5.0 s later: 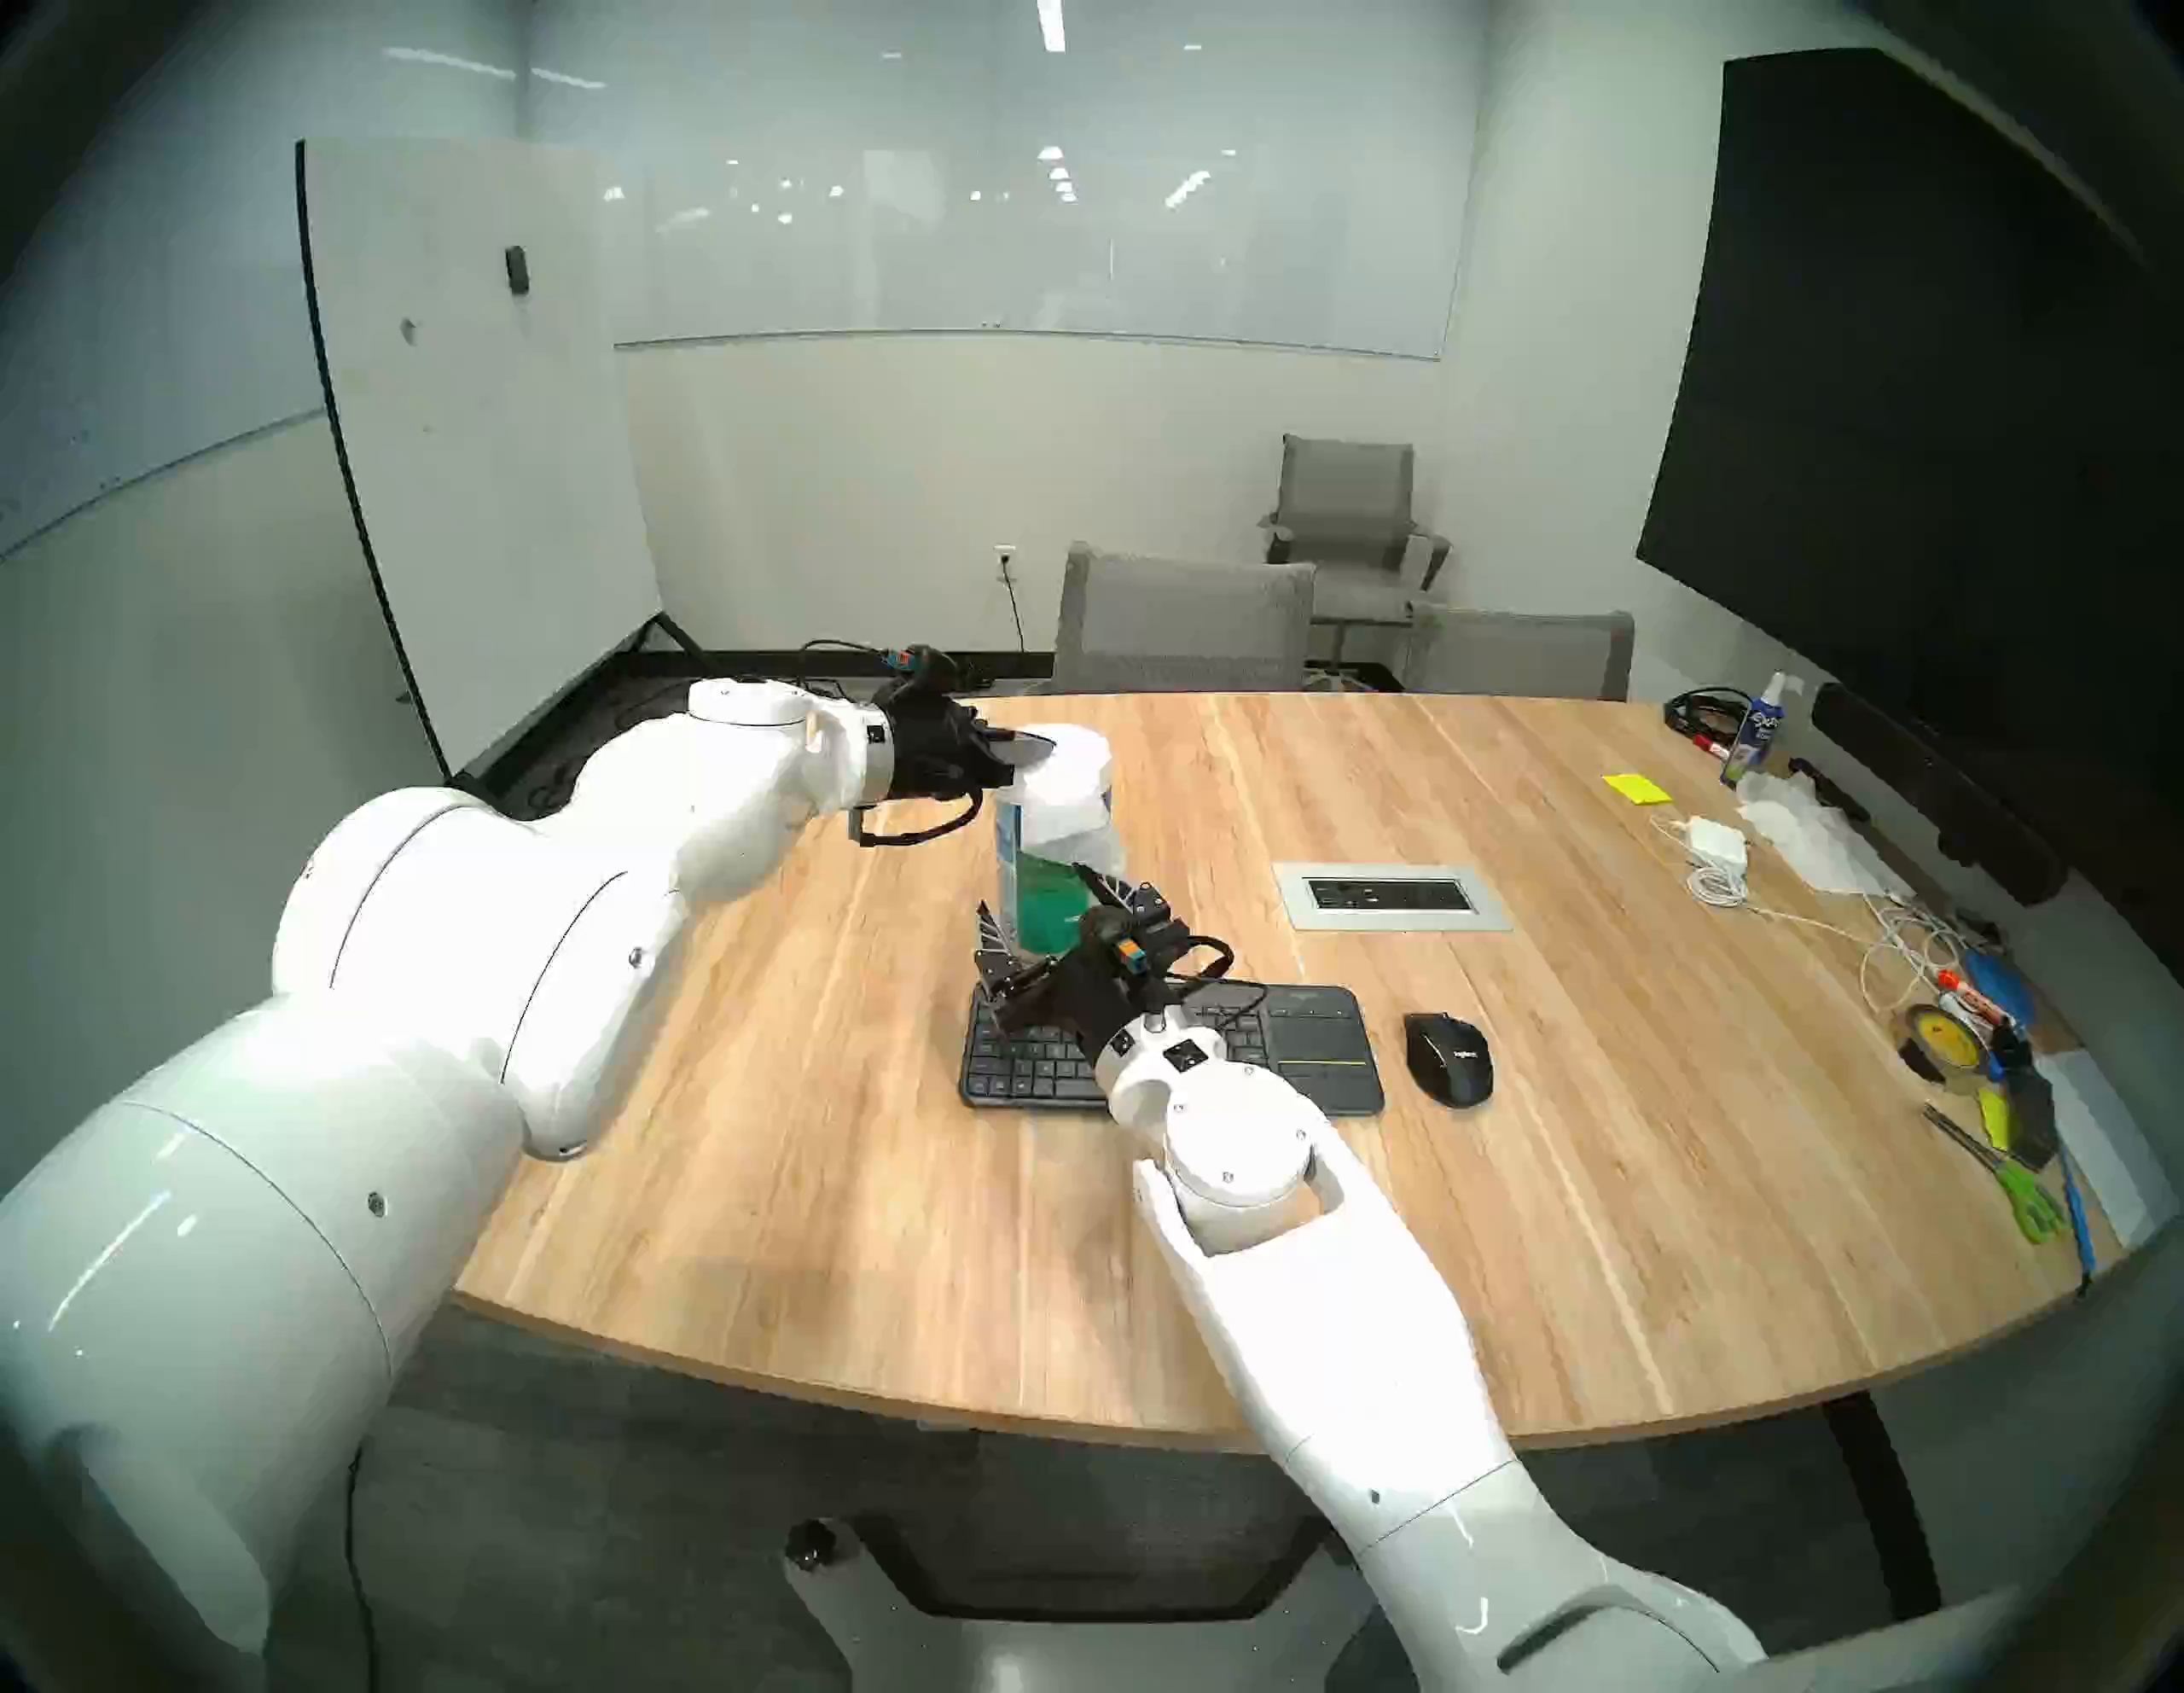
white disinfecting wipe: (1068, 823) (1068, 823) (1068, 822) (1068, 820) (1066, 815) (1063, 810) (1062, 805) (1064, 800) (1067, 795) (1070, 789) (1080, 775)
robot's right gripper: (1073, 869)/(981, 906) (1078, 855)/(988, 889) (1107, 843)/(1020, 872) (1093, 812)/(1006, 841) (1097, 802)/(1009, 829) (1059, 812)/(1056, 813) (1060, 783)/(1057, 784) (1068, 776)/(1065, 777) (1073, 776)/(1070, 777) (1082, 773)/(1079, 773) (1092, 758)/(1089, 759)

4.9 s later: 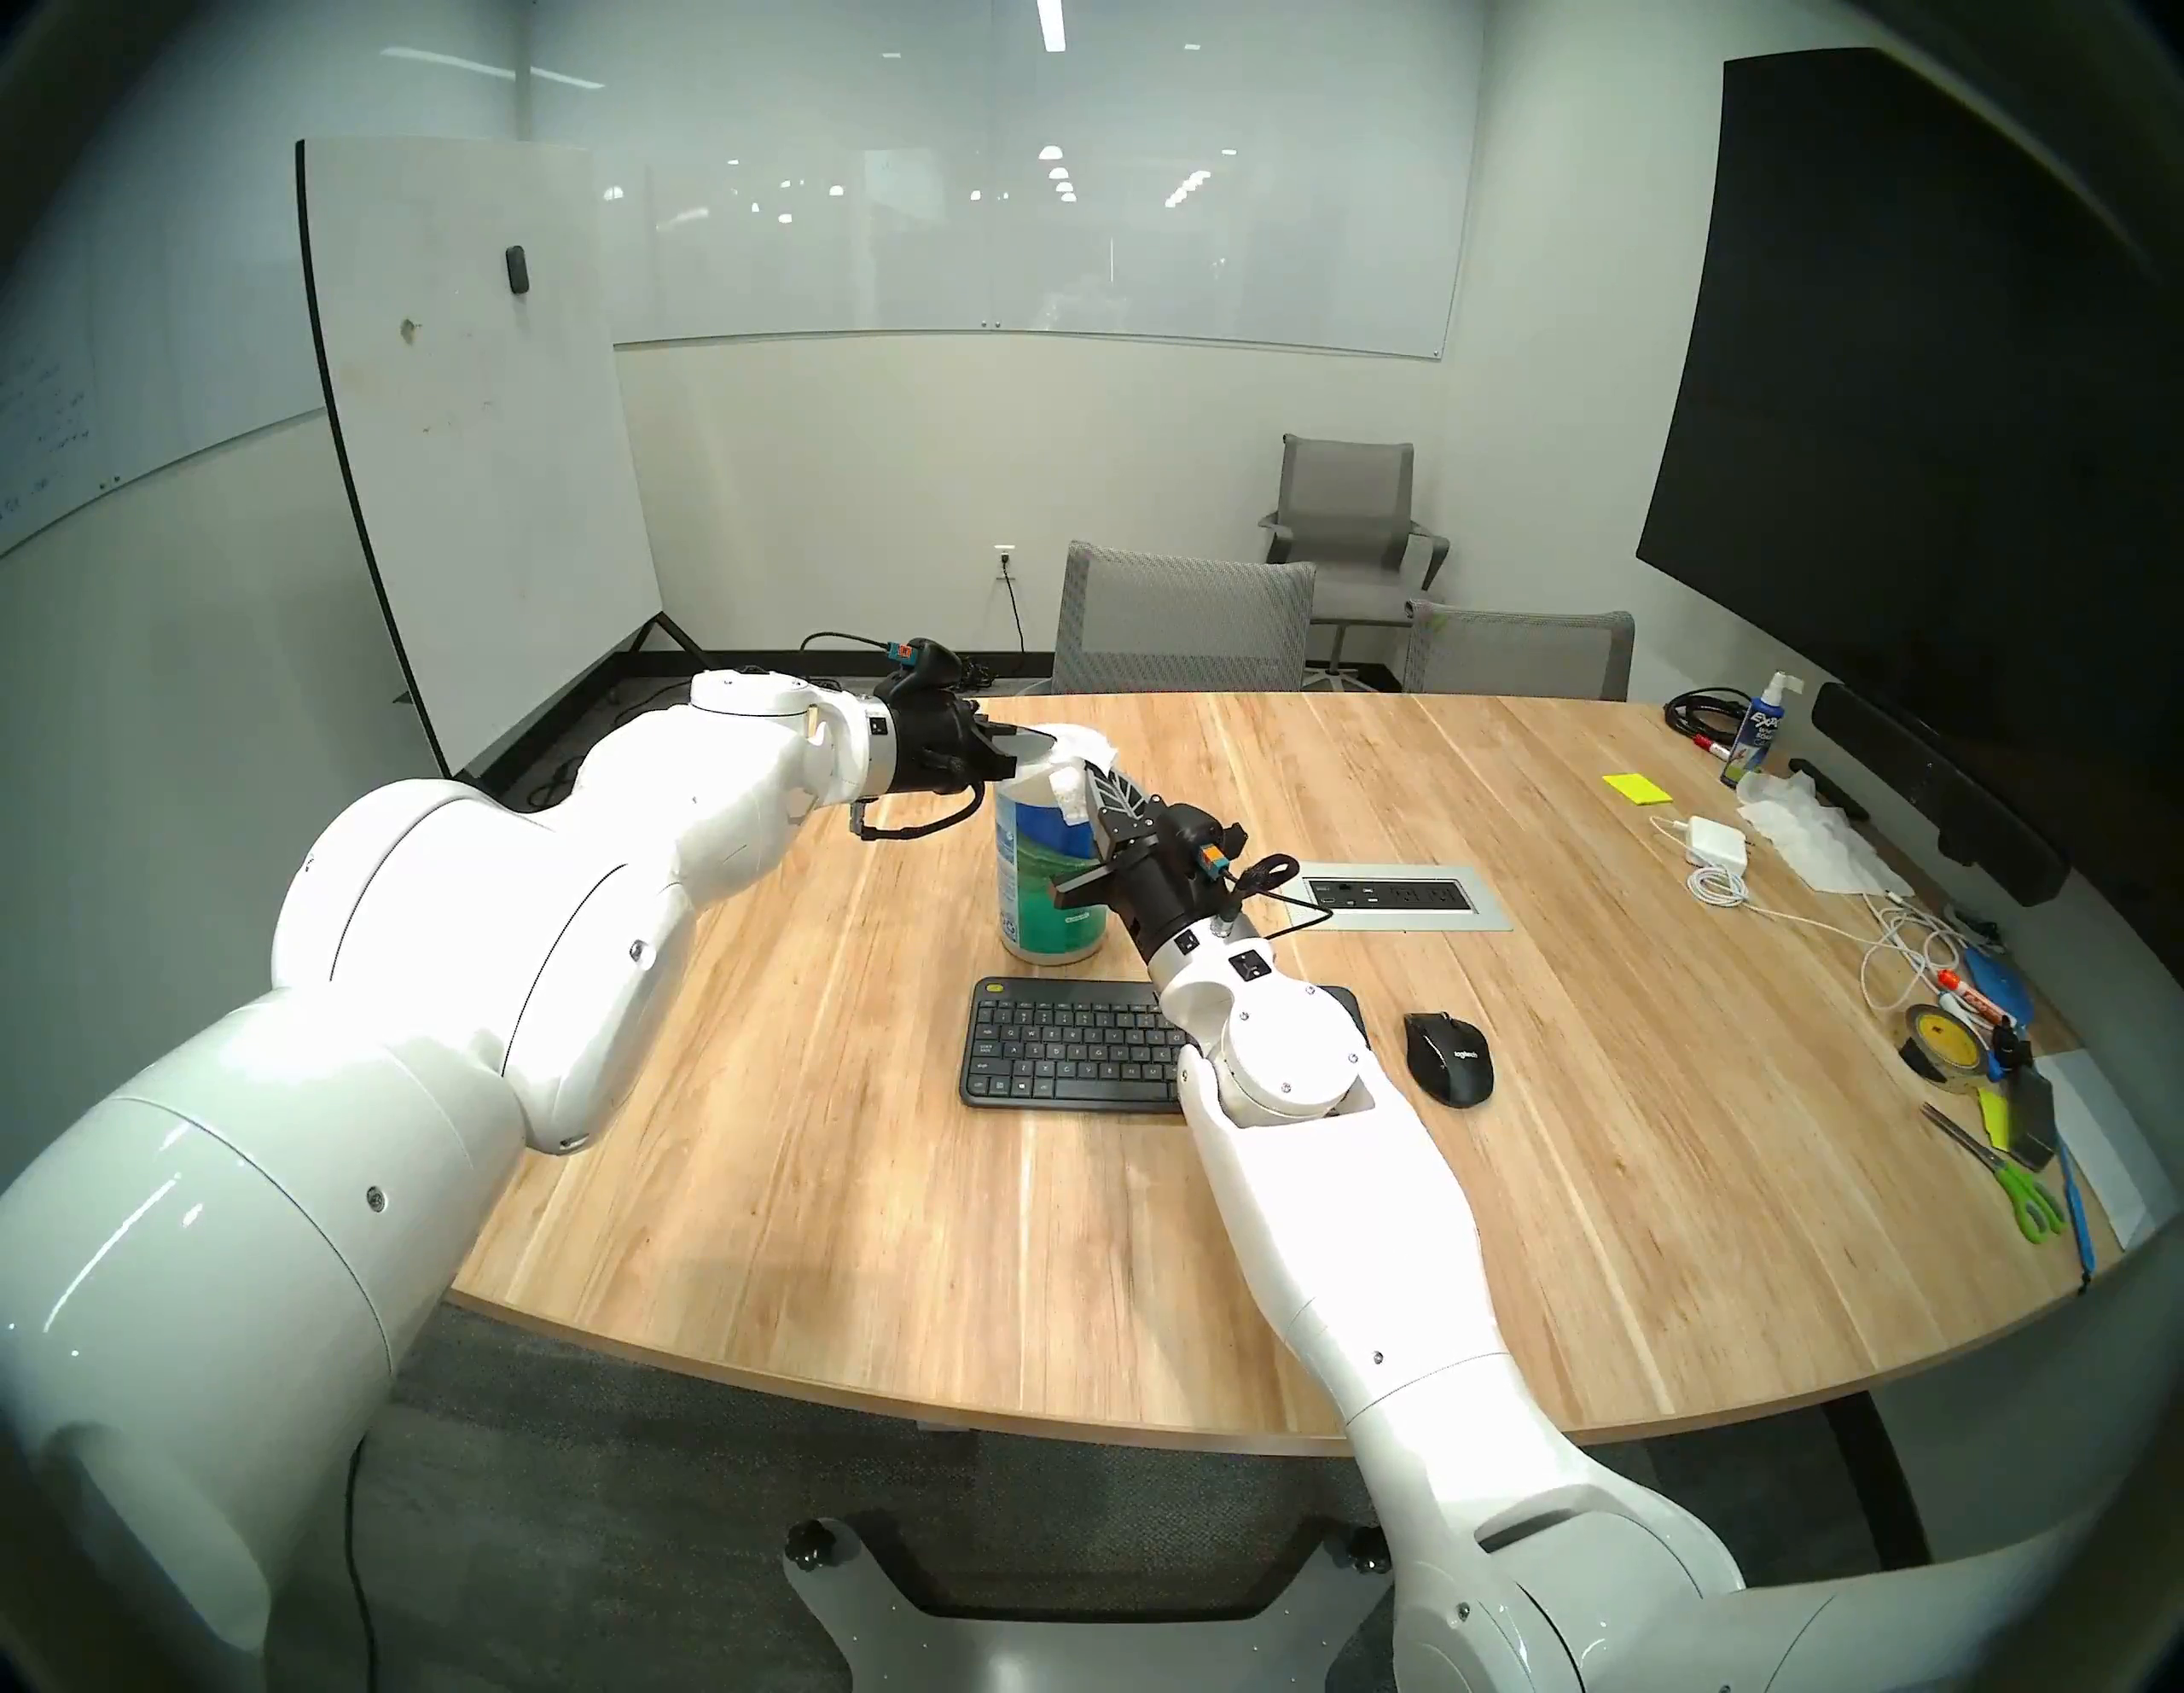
white disinfecting wipe: (1078, 778) (1085, 761) (1115, 732) (1164, 694) (1204, 672) (1201, 685) (1197, 699) (1196, 712) (1212, 719) (1226, 723) (1239, 727)
robot's left gripper: (1053, 733)/(1055, 733) (1054, 732)/(1056, 732) (1055, 731)/(1058, 732) (1058, 731)/(1059, 732) (1060, 731)/(1061, 732) (1063, 727)/(1065, 727) (1064, 707)/(1066, 708) (1102, 678)/(1104, 679) (1080, 695)/(1082, 696) (1070, 713)/(1071, 714) (1060, 737)/(1061, 738)
robot's right gripper: (1091, 761)/(1087, 762) (1104, 742)/(1100, 743) (1145, 705)/(1141, 705) (1207, 648)/(1203, 648) (1223, 624)/(1219, 624) (1218, 631)/(1214, 631) (1215, 654)/(1211, 654) (1218, 669)/(1214, 669) (1236, 675)/(1233, 675) (1249, 677)/(1246, 677) (1265, 681)/(1261, 681)

